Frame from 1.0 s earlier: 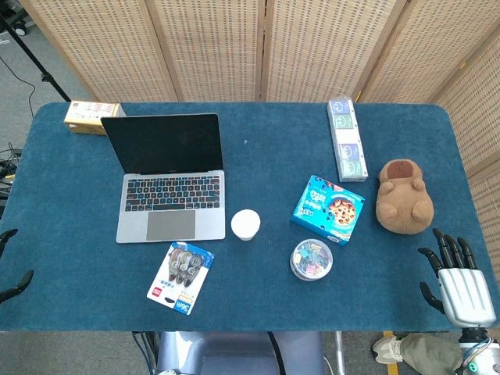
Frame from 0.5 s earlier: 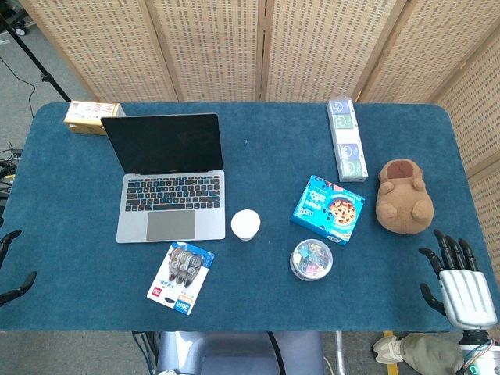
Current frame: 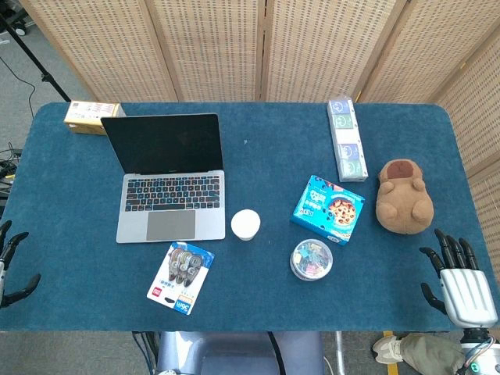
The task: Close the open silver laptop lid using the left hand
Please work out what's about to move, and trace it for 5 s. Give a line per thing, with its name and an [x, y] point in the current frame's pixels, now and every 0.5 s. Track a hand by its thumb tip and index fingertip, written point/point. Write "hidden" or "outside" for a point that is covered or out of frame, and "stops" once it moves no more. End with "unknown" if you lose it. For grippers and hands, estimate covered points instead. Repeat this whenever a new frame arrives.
silver laptop: [168, 177] [168, 177] [168, 177] [168, 177] [168, 177] [168, 177] [168, 177] [168, 178] [168, 180] [168, 184] [168, 190]
left robot hand: [39, 275]/[28, 234] [54, 240]/[46, 197] [72, 185]/[69, 142] [95, 156]/[94, 114] [122, 146]/[125, 106] [160, 142]/[167, 105] [166, 151]/[173, 116] [161, 152]/[166, 123] [161, 156]/[167, 126] [162, 165]/[167, 134] [162, 179]/[167, 146]
right robot hand: [423, 284]/[420, 249] [422, 284]/[419, 250] [422, 285]/[418, 250] [424, 285]/[420, 250] [428, 284]/[425, 250] [436, 283]/[434, 249] [438, 285]/[437, 250] [436, 286]/[434, 252] [435, 286]/[434, 252] stops

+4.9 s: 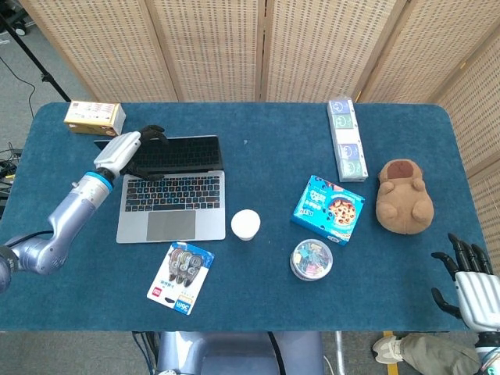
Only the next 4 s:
silver laptop: [168, 188] [169, 198] [169, 203] stops
left robot hand: [162, 177]/[167, 144] [163, 193]/[166, 162] [164, 205]/[168, 171] [164, 219]/[169, 184] [165, 232]/[169, 200] [162, 250]/[166, 219] [161, 261]/[164, 230] [155, 255]/[160, 223] [120, 249]/[122, 213]
right robot hand: [434, 288]/[431, 255] [433, 290]/[430, 256] [431, 291]/[429, 257] [431, 292]/[429, 258] [432, 295]/[429, 261] [435, 297]/[432, 264] [435, 297]/[431, 265] [432, 298]/[429, 265] [430, 295]/[427, 262]

